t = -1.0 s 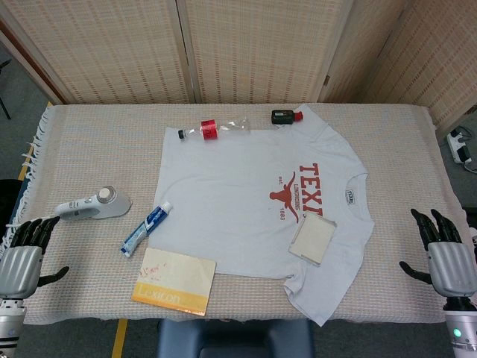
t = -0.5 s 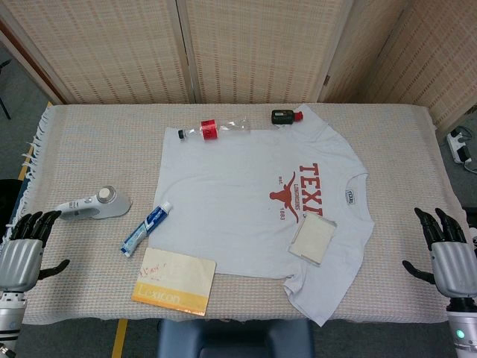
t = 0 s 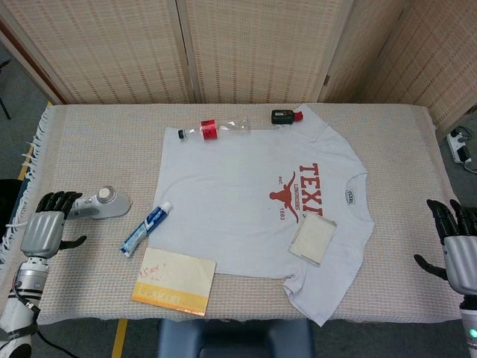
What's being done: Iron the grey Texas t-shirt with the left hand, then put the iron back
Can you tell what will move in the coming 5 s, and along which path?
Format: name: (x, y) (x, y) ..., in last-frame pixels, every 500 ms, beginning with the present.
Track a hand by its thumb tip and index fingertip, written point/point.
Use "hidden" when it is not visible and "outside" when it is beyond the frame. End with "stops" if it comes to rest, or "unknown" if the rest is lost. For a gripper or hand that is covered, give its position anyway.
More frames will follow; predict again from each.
grey handheld iron: (95, 204) (95, 204) (95, 204) (96, 204) (107, 200) (134, 191) (191, 200) (215, 200) (207, 193) (177, 177) (192, 175)
left robot hand: (86, 237)/(81, 194) (85, 222)/(81, 186) (83, 213)/(79, 193) (88, 212)/(83, 198) (99, 208)/(94, 194) (122, 199)/(120, 183) (178, 204)/(180, 188) (209, 203)/(211, 187) (204, 196)/(202, 180) (174, 183)/(170, 168) (186, 180)/(183, 165)
right robot hand: (415, 256)/(428, 201) (412, 254)/(424, 198) (410, 255)/(422, 200) (411, 256)/(423, 201) (401, 259)/(409, 205) (375, 264)/(372, 215) (338, 250)/(321, 222) (298, 243)/(277, 226) (291, 244)/(270, 230) (289, 245)/(268, 230) (288, 247)/(267, 232)

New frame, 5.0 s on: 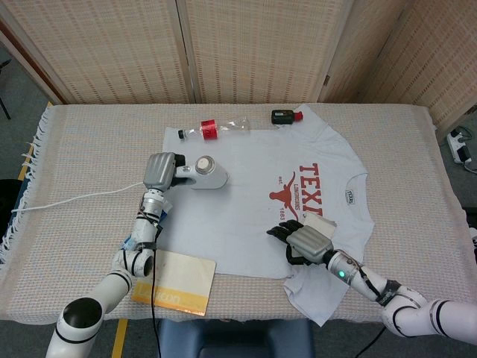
grey handheld iron: (192, 175) (213, 204) (202, 212) (206, 231) (212, 210) (214, 219) (209, 233) (151, 183) (112, 184) (104, 191) (99, 195)
blue toothpaste tube: (146, 229) (146, 229) (143, 232) (141, 236) stops
left robot hand: (186, 180)/(183, 165) (207, 206)/(209, 191) (195, 214)/(198, 199) (196, 232)/(202, 219) (203, 211)/(208, 198) (206, 221)/(211, 207) (198, 233)/(205, 220) (145, 189)/(142, 175) (107, 192)/(101, 177) (101, 200)/(91, 180) (90, 212)/(75, 171)
right robot hand: (288, 247)/(267, 232) (291, 246)/(269, 232) (294, 245)/(272, 231) (290, 240)/(268, 226) (290, 237)/(268, 222) (291, 235)/(270, 220) (297, 233)/(274, 218) (315, 232)/(297, 207) (317, 244)/(312, 204) (325, 252)/(324, 201) (351, 250)/(352, 196)

